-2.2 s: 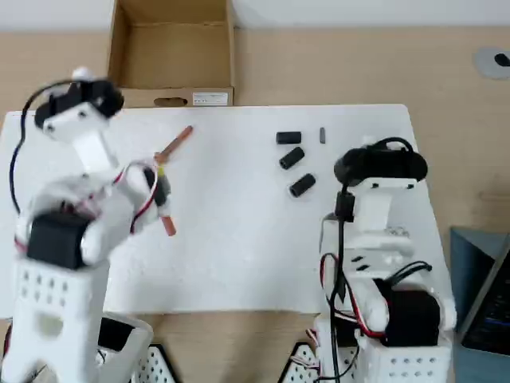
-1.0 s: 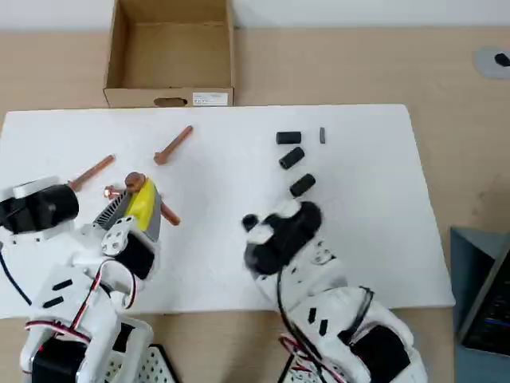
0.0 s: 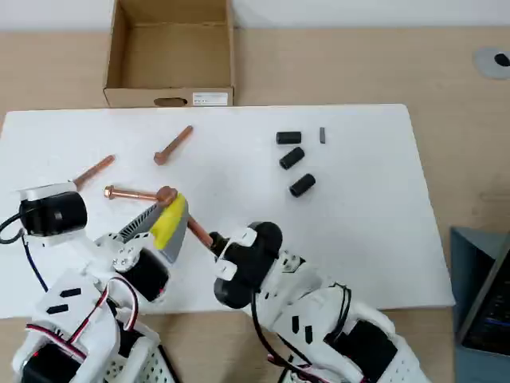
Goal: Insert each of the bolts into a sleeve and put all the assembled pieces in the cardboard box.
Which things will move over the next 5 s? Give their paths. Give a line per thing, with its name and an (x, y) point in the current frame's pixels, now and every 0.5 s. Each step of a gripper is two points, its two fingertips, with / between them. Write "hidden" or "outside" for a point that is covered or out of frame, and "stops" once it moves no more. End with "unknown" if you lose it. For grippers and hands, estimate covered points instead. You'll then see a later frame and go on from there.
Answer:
copper bolt: (187, 218) (190, 216) (194, 227) (206, 242) (222, 252) hidden hidden hidden hidden hidden hidden
left gripper: (162, 202)/(180, 195) (166, 200)/(184, 193) (172, 215)/(189, 209) (180, 233)/(201, 228) (181, 238)/(208, 236) (160, 238)/(181, 237) (140, 239)/(155, 239) (127, 239)/(139, 239) stops
right gripper: (215, 253)/(227, 239) (214, 254)/(226, 240) (211, 255)/(223, 241) (212, 255)/(223, 242) (216, 249)/(228, 236) (230, 215)/(243, 203) (243, 180)/(259, 170) (234, 126)/(250, 118) (210, 91)/(225, 83) (194, 73)/(209, 65) (199, 81)/(213, 73)

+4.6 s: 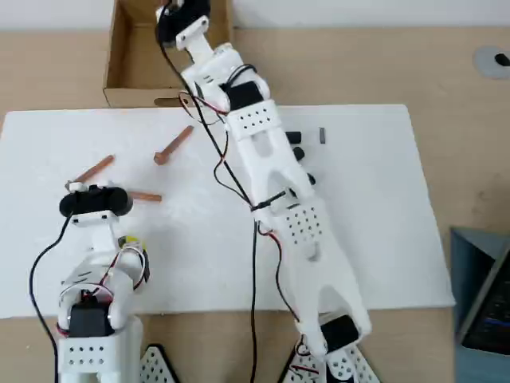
right gripper: (194, 77)/(209, 69) (200, 82)/(214, 74) (198, 85)/(220, 72) (228, 84)/(250, 74) (257, 86)/(280, 79) (285, 104)/(309, 97) (290, 143)/(316, 135) (295, 182)/(322, 172) (289, 171)/(316, 187) (292, 179)/(312, 193) (293, 179)/(306, 190)

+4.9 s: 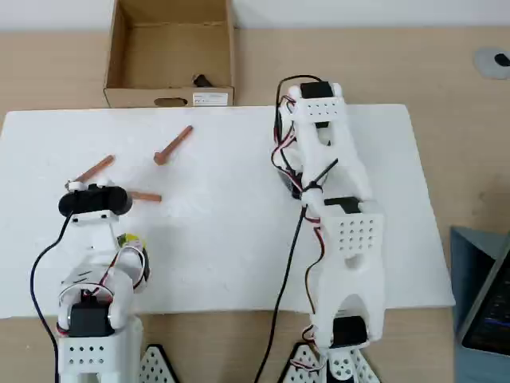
black sleeve: (302, 188) hidden hidden hidden (347, 183) (355, 200) (357, 203) stops
left gripper: (124, 236)/(135, 236) (124, 236)/(135, 236) (124, 236)/(136, 236) (125, 236)/(136, 236) (122, 231)/(132, 231) (108, 207)/(118, 206) (112, 193)/(115, 194) (124, 188)/(116, 197) (127, 188)/(112, 204) (128, 190)/(115, 203) (128, 190)/(117, 201)
right gripper: (295, 182)/(308, 195) (286, 167)/(301, 173) (285, 158)/(301, 157) (313, 170)/(330, 169) (338, 185)/(355, 184) (346, 202)/(364, 202) (348, 205)/(366, 205) stops

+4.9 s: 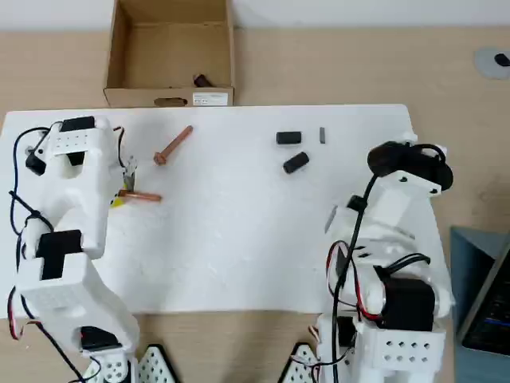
copper bolt: (133, 194) (134, 192) (135, 191) (144, 195) (152, 209) (173, 212) (193, 213) (200, 217) (212, 227) (223, 247) (234, 259)
black sleeve: (357, 205) (357, 205) (356, 205) (354, 211) (347, 214) hidden hidden hidden hidden hidden hidden
left gripper: (128, 191)/(117, 203) (129, 186)/(118, 196) (129, 180)/(119, 189) (133, 179)/(132, 183) (138, 192)/(151, 188) (156, 199)/(173, 194) (172, 201)/(193, 196) (180, 206)/(200, 200) (194, 216)/(214, 213) (202, 235)/(223, 234) (208, 231)/(226, 242)
right gripper: (347, 207)/(366, 207) (347, 207)/(365, 207) (347, 207)/(365, 207) (345, 214)/(363, 212) (325, 217)/(342, 212) (286, 223)/(301, 215) (245, 241)/(259, 229) (227, 256)/(240, 243) stops

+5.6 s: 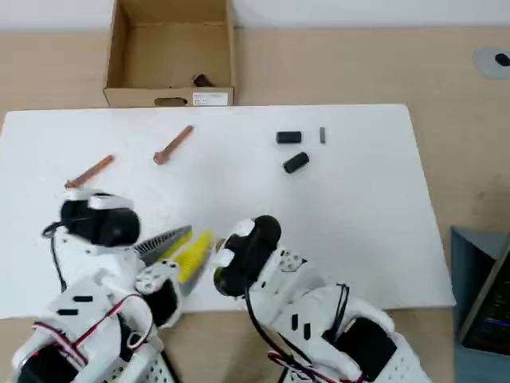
copper bolt: (237, 262) hidden hidden hidden hidden hidden hidden hidden hidden (213, 69) (212, 69)
left gripper: (190, 228)/(210, 233) (139, 215)/(147, 216) (125, 226)/(134, 227) (123, 233)/(133, 233) stops
right gripper: (226, 257)/(238, 244) (242, 241)/(256, 229) (252, 207)/(266, 197) (240, 158)/(255, 149) (216, 101)/(230, 93) (207, 80)/(222, 72) (209, 83)/(223, 76) (220, 86)/(236, 77) (232, 90)/(249, 78) (248, 98)/(264, 83) (279, 124)/(290, 105)

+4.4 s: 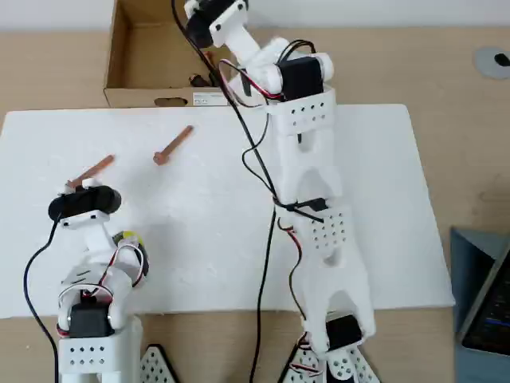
left gripper: (123, 233)/(133, 233) (123, 233)/(133, 233) (122, 233)/(133, 233) (121, 233)/(131, 233) (120, 233)/(131, 233) (120, 233)/(131, 233) (120, 233)/(131, 233) (120, 233)/(131, 233) (120, 234)/(130, 234) (115, 233)/(125, 233) (97, 219)/(108, 219)
right gripper: (241, 93)/(259, 78) (273, 118)/(285, 100) (292, 137)/(299, 115) (292, 143)/(296, 121) (291, 147)/(293, 125) (289, 149)/(290, 129) (288, 145)/(289, 131) (291, 132)/(294, 119) (303, 129)/(310, 117) (331, 151)/(344, 142) (375, 184)/(392, 180)

